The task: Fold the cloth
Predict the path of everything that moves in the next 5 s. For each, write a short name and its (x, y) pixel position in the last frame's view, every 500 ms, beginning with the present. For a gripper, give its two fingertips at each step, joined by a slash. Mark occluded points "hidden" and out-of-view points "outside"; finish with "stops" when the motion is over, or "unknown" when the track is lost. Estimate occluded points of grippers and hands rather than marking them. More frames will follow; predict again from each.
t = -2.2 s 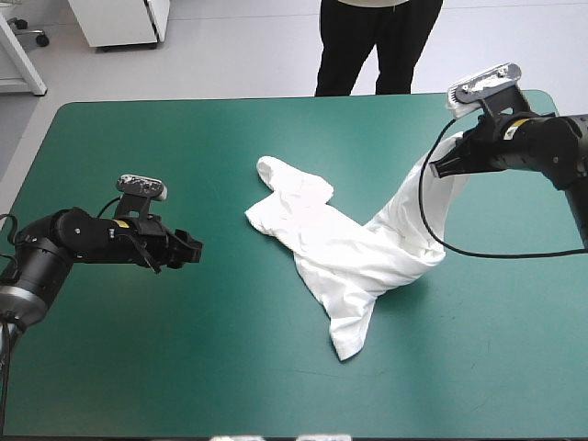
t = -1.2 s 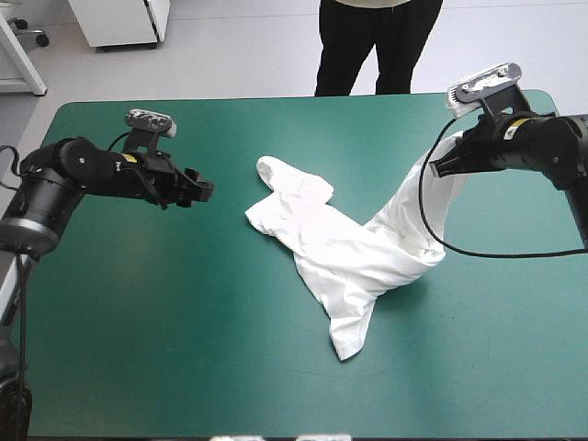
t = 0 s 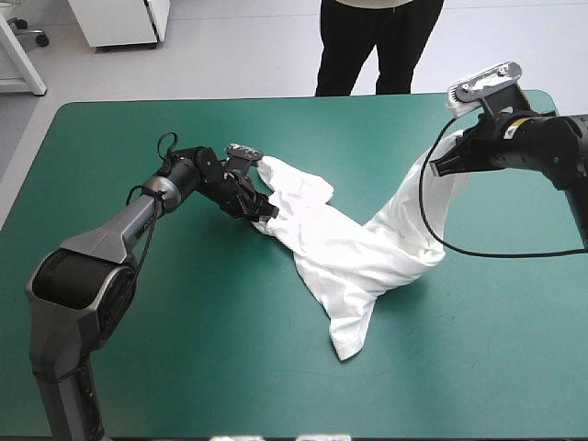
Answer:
white T-shirt: (356, 241) (343, 229) (315, 206) (286, 178) (263, 207) (279, 297) (304, 281) (316, 271) stops
left gripper: (264, 200)/(256, 220) (236, 177)/(233, 183) (187, 107)/(184, 113) (153, 59)/(150, 64) outside (101, 87)/(103, 94) (162, 113)/(162, 119) (232, 142)/(228, 151) (231, 141)/(218, 167) (161, 154)/(156, 186) (174, 210)/(170, 240)
right gripper: (458, 139)/(459, 144) (461, 127)/(463, 133) (469, 107)/(471, 113) (508, 73)/(509, 80) (576, 30)/(577, 40) (561, 93)/(560, 100) (508, 112)/(508, 119) (450, 132)/(452, 141) (454, 121)/(460, 149) (460, 143)/(470, 178) (443, 191)/(454, 228)

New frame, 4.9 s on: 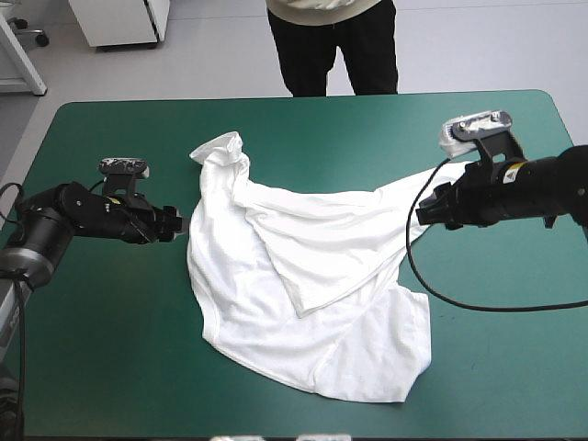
white T-shirt: (318, 272) (318, 272) (317, 272) (317, 271) (317, 271) (316, 270) (313, 268) (308, 219) (302, 167) (297, 140) (294, 160)
left gripper: (171, 209)/(166, 240) (190, 215)/(185, 242) (192, 222)/(188, 240) (194, 230)/(191, 237) (194, 232)/(192, 237) (193, 232)/(191, 238) (189, 234)/(188, 240) outside outside outside outside
right gripper: (442, 188)/(452, 226) (451, 203)/(462, 240) (445, 239)/(458, 276) (439, 276)/(455, 312) (421, 313)/(435, 346) (406, 339)/(416, 365) (407, 341)/(410, 347) outside outside outside outside

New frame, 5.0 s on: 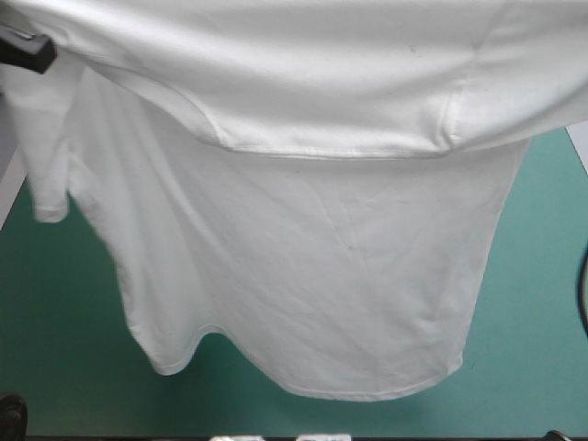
white T-shirt: (294, 161) (311, 201) (317, 206) (318, 222) stops
left gripper: outside (160, 40)/(159, 46) (202, 87)/(199, 92) (218, 116)/(211, 131) (204, 108)/(193, 131) (163, 150)/(152, 181) (168, 233)/(159, 264) (181, 284)/(175, 303) (184, 293)/(181, 299) (184, 293)/(181, 299) (183, 282)/(181, 287)
right gripper: outside (493, 73)/(495, 79) (465, 96)/(467, 102) (451, 119)/(455, 136) (460, 100)/(467, 131) (474, 150)/(483, 184) (477, 184)/(487, 222) (478, 199)/(488, 238) (476, 222)/(485, 259) (453, 257)/(464, 289) (432, 256)/(442, 281)

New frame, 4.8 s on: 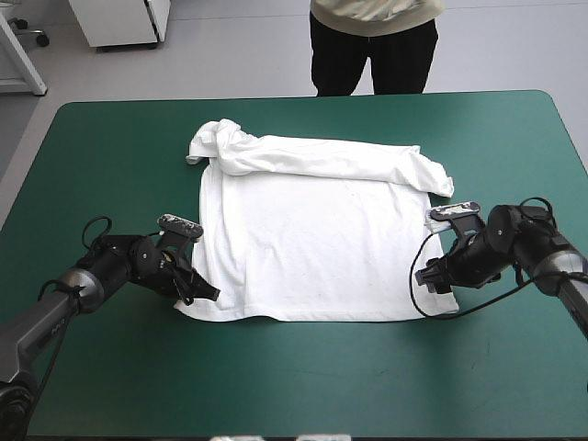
white T-shirt: (317, 225) (313, 219) (308, 212) (307, 202) (314, 175) (277, 139) (281, 169) (306, 124) (317, 109) (317, 130) (311, 173)
left gripper: (184, 293)/(181, 299) (183, 264)/(180, 270) (182, 235)/(180, 241) (160, 183)/(158, 188) (67, 51)/(66, 58) outside outside outside (168, 71)/(166, 76) (163, 124)/(161, 129) (155, 208)/(153, 213)
right gripper: (432, 263)/(443, 291) (433, 246)/(441, 266) (434, 229)/(439, 241) (453, 189)/(454, 195) (526, 72)/(525, 82) outside outside outside (441, 32)/(443, 38) (445, 100)/(447, 106) (452, 208)/(454, 214)

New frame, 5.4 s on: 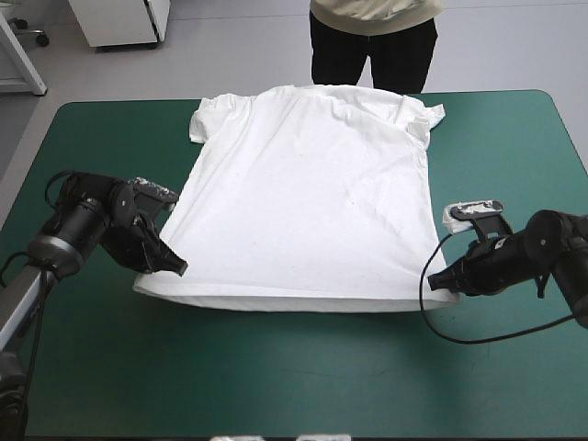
white T-shirt: (306, 204) (311, 219) (311, 223) stops
left gripper: (150, 267)/(147, 272) (160, 303)/(158, 307) (170, 305)/(162, 313) (179, 279)/(166, 301) (176, 202)/(170, 232) (182, 154)/(178, 179) (196, 169)/(193, 185) (198, 186)/(196, 193) stops
right gripper: (457, 285)/(458, 290) (464, 317)/(466, 323) (465, 320)/(470, 335) (467, 289)/(476, 321) (472, 243)/(480, 278) (472, 220)/(479, 255) (469, 216)/(476, 251) (465, 203)/(471, 236) (442, 180)/(448, 208) (421, 178)/(425, 195) (418, 194)/(420, 201)

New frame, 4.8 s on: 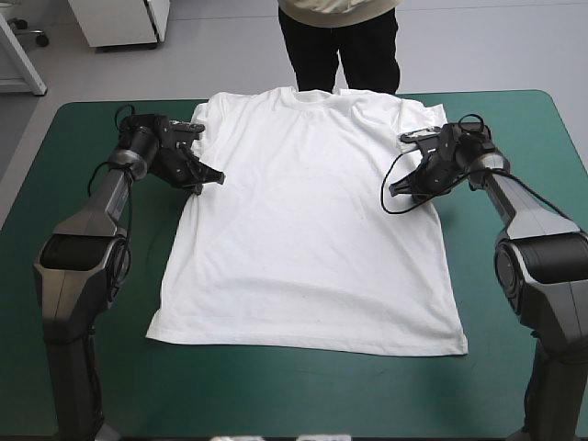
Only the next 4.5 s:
white T-shirt: (311, 225) (312, 221) (312, 200) (310, 196) (308, 190) (310, 149) (312, 108) (314, 130) (316, 186) (316, 231)
left gripper: (198, 188)/(197, 193) (193, 179)/(191, 184) (166, 135)/(164, 141) (118, 108)/(117, 115) (75, 82)/(74, 89) (100, 61)/(100, 68) (126, 39)/(125, 46) (143, 99)/(142, 105) (157, 199)/(154, 204) (160, 276)/(157, 281)
right gripper: (417, 191)/(419, 200) (424, 187)/(426, 191) (449, 138)/(451, 143) (490, 137)/(492, 144) (527, 133)/(528, 141) (501, 91)/(502, 98) (474, 48)/(476, 55) (463, 108)/(465, 114) (461, 220)/(463, 225) (462, 288)/(463, 292)

